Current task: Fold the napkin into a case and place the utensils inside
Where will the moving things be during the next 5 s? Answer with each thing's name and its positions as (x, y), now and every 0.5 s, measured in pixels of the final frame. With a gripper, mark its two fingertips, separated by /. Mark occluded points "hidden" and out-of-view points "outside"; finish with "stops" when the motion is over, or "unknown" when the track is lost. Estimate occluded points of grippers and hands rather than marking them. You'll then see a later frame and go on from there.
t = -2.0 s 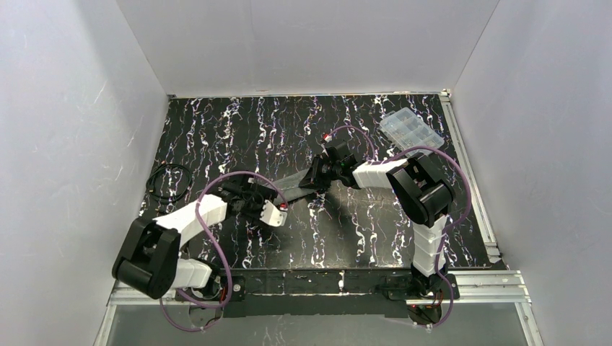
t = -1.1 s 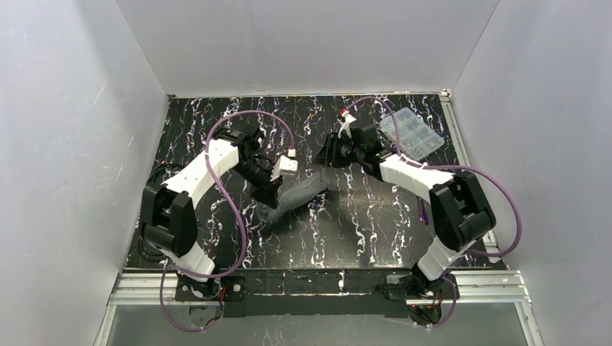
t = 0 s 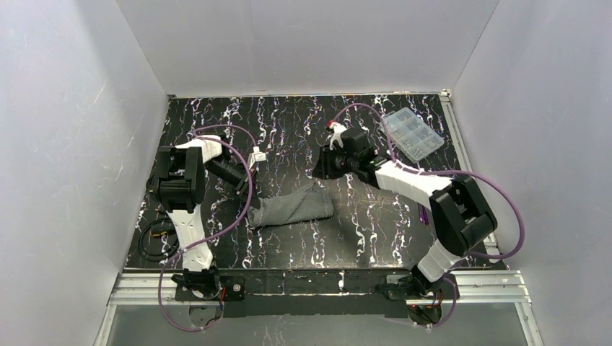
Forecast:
purple metal fork: (420, 197) hidden (420, 197) (420, 197) (420, 197) (418, 196) (402, 191) (375, 185) (346, 169) (312, 133) (292, 134)
robot's left gripper: (260, 207)/(260, 207) (244, 194)/(254, 201) (235, 177)/(250, 190) (208, 151)/(232, 162) (213, 153)/(235, 163) (214, 156)/(235, 165) (216, 157)/(235, 165) (216, 157)/(234, 166) (249, 158)/(264, 166) (277, 162)/(285, 175) (281, 156)/(286, 166)
robot's right gripper: (312, 175)/(318, 174) (291, 195)/(297, 193) (305, 175)/(327, 171) (399, 149)/(422, 159) (405, 168)/(424, 175) (406, 167)/(419, 172) (408, 164)/(408, 164) (371, 162)/(371, 162) (353, 133)/(353, 133) (322, 97)/(322, 97) (300, 100)/(300, 100)

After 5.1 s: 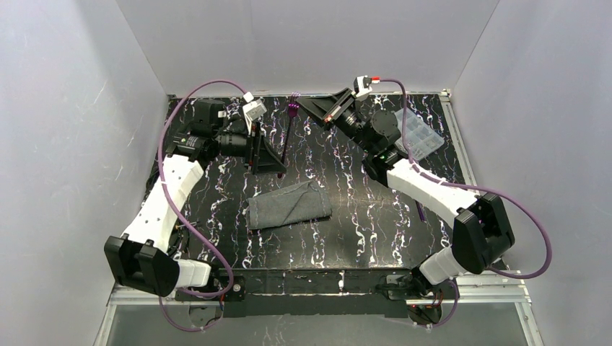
purple metal fork: (287, 135) (284, 143) (281, 150) (279, 156) (280, 151) (282, 146) (311, 167) (332, 193) (332, 201) (328, 205) (321, 206)
robot's left gripper: (283, 160)/(287, 169) (281, 165)/(281, 166) (242, 150)/(243, 151) (247, 128)/(247, 129) (250, 124)/(250, 125) (252, 124)/(252, 144) (249, 160)/(252, 192) (247, 200)/(254, 220) (247, 204)/(253, 215) stops
robot's right gripper: (297, 99)/(297, 99) (292, 98)/(292, 103) (309, 114)/(323, 126) (299, 151)/(312, 161) (296, 164)/(298, 166) (301, 160)/(301, 160) (337, 171)/(337, 171) (361, 202)/(361, 202) (358, 201)/(358, 201) (353, 205)/(353, 205) (347, 207)/(347, 207)

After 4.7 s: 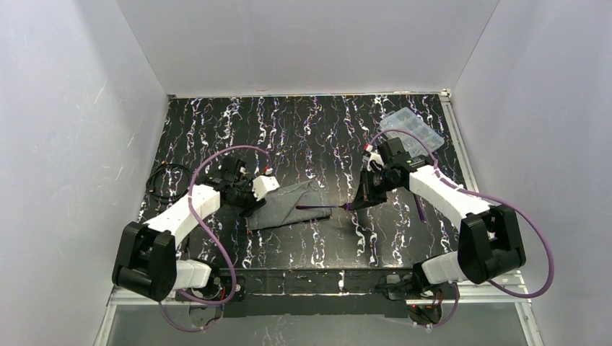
purple metal fork: (326, 206) (316, 206) (305, 205) (300, 207) stops
purple metal spoon: (414, 192) (414, 192) (414, 192) (414, 192) (414, 192) (414, 192) (414, 192) (414, 192) (414, 192) (405, 192) (381, 193)
robot's left gripper: (246, 205)/(251, 214) (247, 205)/(250, 213) (246, 208)/(249, 216) (246, 210)/(248, 218) (246, 210)/(248, 217) (245, 211)/(247, 218) (243, 208)/(247, 221) (241, 185)/(250, 206) (227, 155)/(245, 175) (213, 143)/(238, 161) (211, 136)/(238, 155)
robot's right gripper: (352, 208)/(352, 208) (341, 207)/(341, 207) (327, 207)/(327, 207) (323, 205)/(323, 205) (314, 203)/(314, 203) (309, 202)/(316, 201) (322, 181)/(343, 177) (398, 161)/(422, 168) (404, 178)/(425, 188) (400, 180)/(411, 187) (387, 185)/(387, 185)

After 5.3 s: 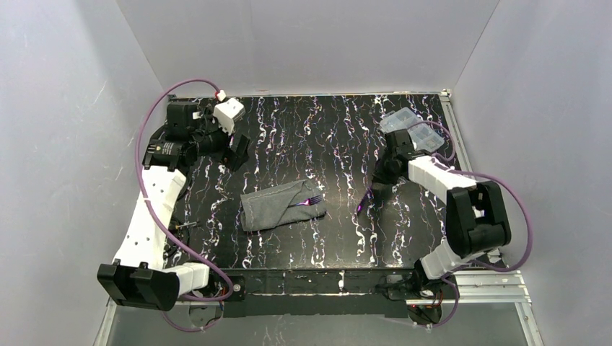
purple metal spoon: (369, 192) (348, 175) (327, 158) (310, 146) (308, 153) (307, 159) (306, 164) (306, 163) (308, 158) (305, 162) (306, 181)
robot's left gripper: (228, 138)/(251, 157) (269, 163)/(284, 183) (285, 169)/(299, 182) (290, 172)/(297, 179) (294, 180)/(294, 181) (290, 191)/(290, 192) (290, 201)/(290, 201) (291, 201)/(291, 202) (290, 198)/(291, 198) (289, 200)/(290, 201) (275, 186)/(281, 197)
robot's right gripper: (374, 179)/(374, 179) (335, 153)/(335, 153) (318, 144)/(318, 144) (310, 143)/(310, 143) (301, 139)/(301, 139) (310, 129)/(323, 135) (315, 143)/(317, 135) (324, 148)/(323, 138) (325, 150)/(325, 145) (322, 139)/(322, 137) (329, 155)/(329, 155)

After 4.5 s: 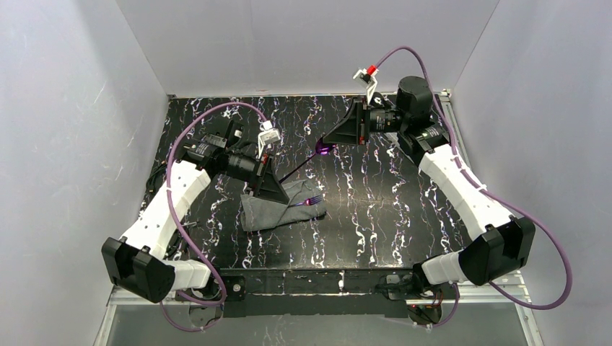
purple metal spoon: (305, 162) (306, 182) (313, 192) (319, 202) (317, 203) (312, 203) (304, 205) (296, 207) stops
robot's left gripper: (289, 200)/(289, 201) (271, 185)/(278, 197) (242, 206)/(249, 221) (241, 203)/(247, 218) (244, 203)/(249, 215) (241, 207)/(245, 215) (242, 211)/(245, 218) (242, 211)/(245, 217) (242, 211)/(244, 217) (232, 198)/(242, 220) (214, 169)/(236, 182)
robot's right gripper: (322, 138)/(322, 137) (330, 160)/(330, 160) (343, 191)/(343, 191) (343, 189)/(343, 189) (341, 188)/(341, 188) (339, 193)/(339, 193) (327, 199)/(327, 199) (319, 200)/(319, 200) (310, 202)/(317, 205) (317, 194)/(339, 198) (385, 166)/(411, 173)

